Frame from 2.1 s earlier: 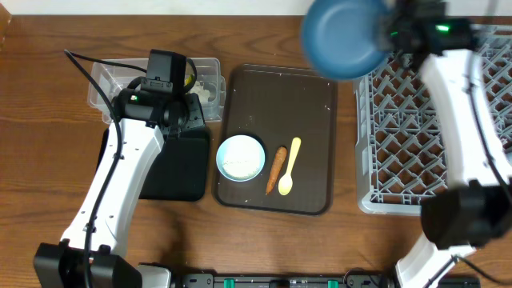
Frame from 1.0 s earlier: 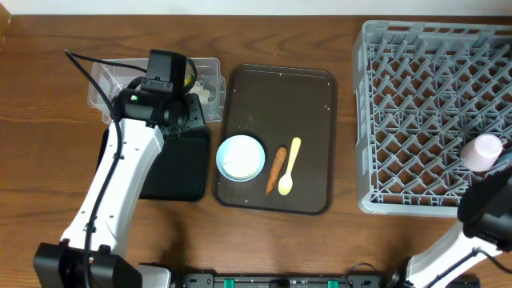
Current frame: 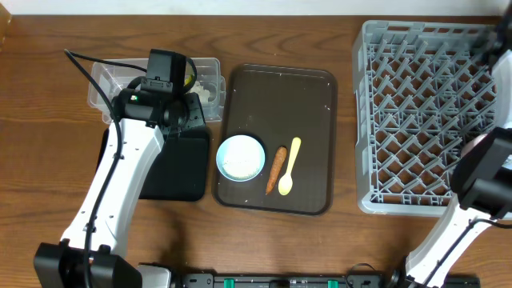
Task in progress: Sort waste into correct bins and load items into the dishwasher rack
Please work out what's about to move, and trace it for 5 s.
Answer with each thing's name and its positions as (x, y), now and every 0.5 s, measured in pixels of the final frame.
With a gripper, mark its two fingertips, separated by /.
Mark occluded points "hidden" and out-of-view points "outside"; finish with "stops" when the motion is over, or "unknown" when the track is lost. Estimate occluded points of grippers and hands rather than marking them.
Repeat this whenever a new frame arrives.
yellow spoon: (290, 166) (290, 166) (290, 166) (290, 166) (290, 166) (290, 166) (292, 166) (302, 167) (302, 166) (302, 165) (307, 156)
robot's right gripper: outside outside (490, 19)/outside (364, 60)/(392, 49) (299, 139)/(320, 131) (286, 171)/(309, 164) (288, 176)/(310, 171) (295, 176)/(310, 172) (303, 171)/(309, 170) (305, 169)/(307, 169) (312, 157)/(313, 156)

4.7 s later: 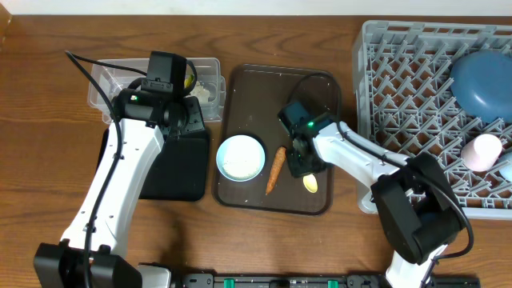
yellow spoon: (302, 165) (310, 151) (316, 140) (329, 134) (374, 106) (375, 128) (376, 146) hidden hidden hidden hidden
robot's left gripper: (176, 121)/(197, 116) (176, 121)/(197, 116) (176, 121)/(197, 116) (176, 121)/(197, 116) (176, 121)/(197, 116) (176, 121)/(197, 116) (176, 121)/(197, 116) (180, 121)/(202, 117) (235, 134)/(256, 136) (260, 151)/(280, 153) (268, 158)/(279, 160)
robot's right gripper: (306, 169)/(307, 168) (316, 146)/(317, 146) (318, 144)/(318, 144) (325, 140)/(325, 140) (389, 113)/(389, 113) (387, 130)/(387, 130) (375, 136)/(386, 137) (368, 117)/(401, 120) (369, 107)/(406, 110) stops

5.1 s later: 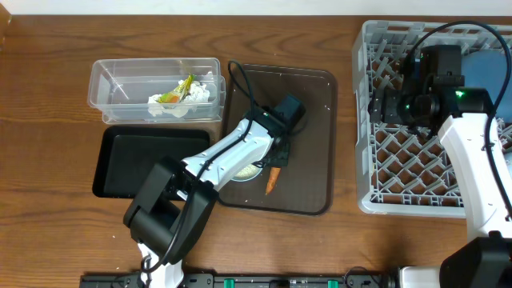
light blue bowl: (240, 158) (242, 154) (223, 147) (204, 141) (187, 154) (169, 154) (166, 151) (163, 147) (161, 144) (163, 144) (176, 142)
white rice: (240, 162) (242, 158) (223, 152) (204, 145) (182, 159) (161, 171) (155, 176) stops
robot's left gripper: (269, 159)/(278, 160) (272, 160)/(273, 160) (261, 151)/(262, 151) (227, 134)/(228, 134) (195, 142)/(195, 142) (159, 149)/(159, 149) (151, 146)/(150, 145) (149, 144)/(149, 143) (146, 140)/(146, 140) (149, 139)/(148, 138) (158, 141)/(157, 141)

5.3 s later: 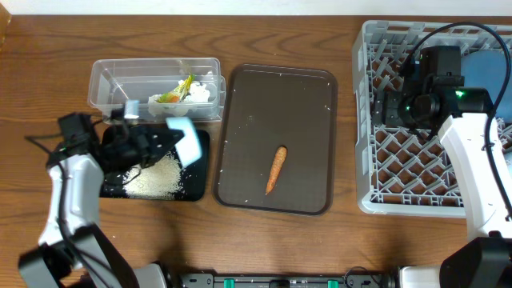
light blue bowl: (184, 141) (235, 109) (279, 108) (303, 119) (307, 122) (307, 122) (306, 120) (336, 83) (374, 36) (459, 35) (477, 64)
robot's left gripper: (181, 135)/(181, 135) (249, 110)/(249, 110) (300, 114)/(301, 114) (298, 121)/(312, 126) (248, 126)/(265, 129) (206, 136)/(224, 135) stops
robot's right gripper: (372, 110)/(408, 113) (372, 111)/(408, 114) (371, 111)/(408, 114) (370, 109)/(407, 112) (351, 91)/(384, 92) (316, 108)/(338, 106) (327, 117)/(327, 117) (327, 114)/(327, 114) (394, 29)/(394, 29) (494, 36)/(494, 36) (484, 63)/(484, 63)

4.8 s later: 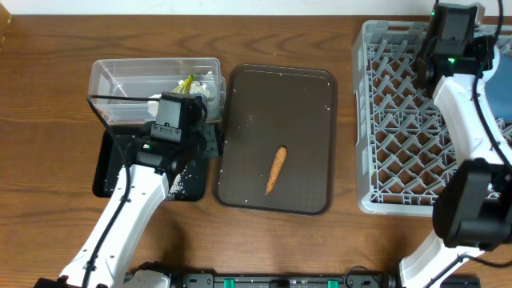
light blue bowl: (482, 58) (470, 74) (449, 80) (427, 92) stops
orange carrot: (276, 169) (276, 169) (276, 169) (276, 169) (276, 169) (276, 169) (276, 169) (276, 169) (276, 169) (261, 168) (202, 152)
robot's left gripper: (206, 137)/(224, 135) (206, 137)/(224, 135) (206, 137)/(224, 135) (206, 137)/(224, 135) (208, 137)/(226, 136) (259, 148)/(275, 154) (269, 160)/(287, 167) (278, 164)/(295, 172) (282, 166)/(289, 170) (269, 166)/(275, 168) (190, 137)/(197, 137)
robot's right gripper: (493, 53)/(493, 53) (480, 71)/(480, 71) (449, 76)/(451, 75) (408, 92)/(414, 91) (384, 75)/(419, 74) (370, 81)/(407, 80) stops

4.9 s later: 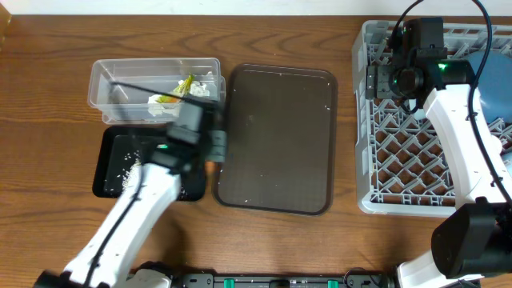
orange carrot: (209, 150) (173, 157) (153, 160) stops
robot's left gripper: (208, 137)/(215, 138) (145, 150)/(151, 146) (148, 159)/(153, 154) (145, 163)/(157, 151) (154, 146)/(185, 137) (157, 167)/(189, 160) (137, 175)/(177, 172) (125, 180)/(170, 177) stops
robot's right gripper: (369, 84)/(407, 83) (370, 83)/(407, 83) (370, 84)/(407, 83) (369, 84)/(407, 83) (368, 75)/(408, 76) (383, 110)/(423, 118) (390, 114)/(432, 122) (414, 142)/(463, 152) (402, 179)/(449, 190) (399, 188)/(446, 199) (399, 193)/(446, 204)

